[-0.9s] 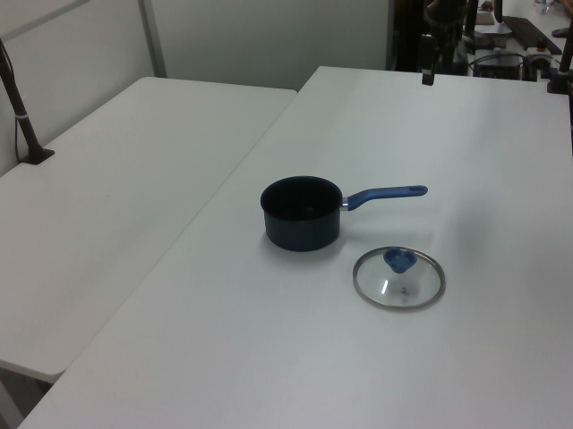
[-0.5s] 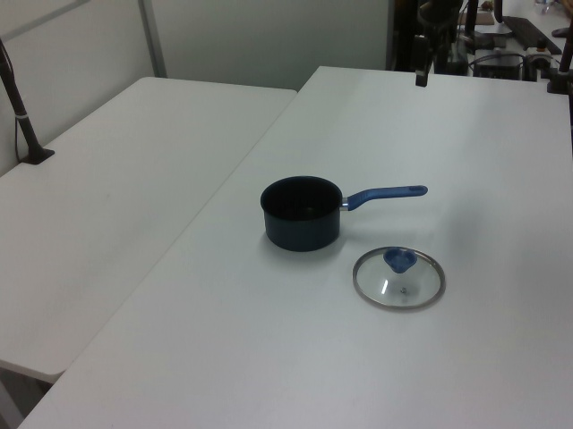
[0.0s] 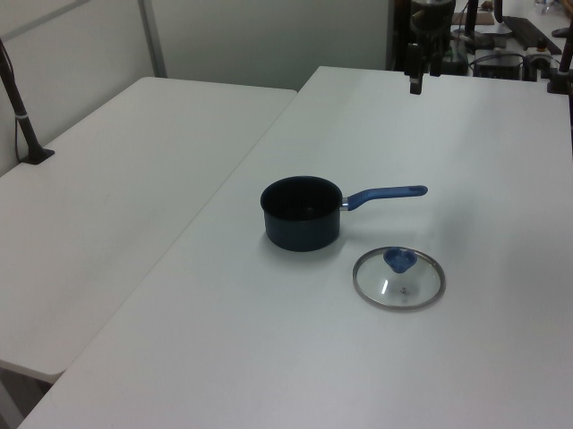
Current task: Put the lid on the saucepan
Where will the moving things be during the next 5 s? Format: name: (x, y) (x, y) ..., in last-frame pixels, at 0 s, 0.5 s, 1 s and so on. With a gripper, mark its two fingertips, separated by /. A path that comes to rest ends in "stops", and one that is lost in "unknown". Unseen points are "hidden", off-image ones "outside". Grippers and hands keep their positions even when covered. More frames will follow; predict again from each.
glass lid with blue knob: (399, 277) (399, 277) (399, 277) (399, 277) (399, 278) (388, 259) (361, 206) (338, 180) (310, 181) (303, 188) (305, 197)
gripper: (434, 78)/(416, 94) (417, 113)/(404, 130) (393, 211)/(384, 238) (409, 245)/(404, 275) (401, 254)/(397, 279) (394, 252)/(391, 271) (367, 190)/(359, 204) (346, 162)/(333, 173) (320, 169)/(304, 177) (311, 176)/(294, 183) (312, 188)/(296, 197)

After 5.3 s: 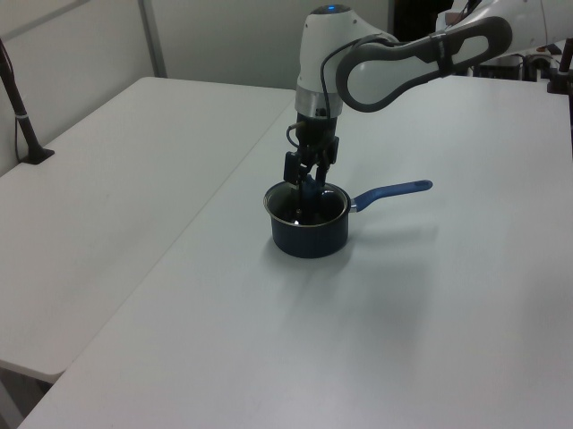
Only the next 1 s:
gripper: (317, 188)/(296, 199) (325, 183)/(300, 199) (357, 135)/(339, 155)

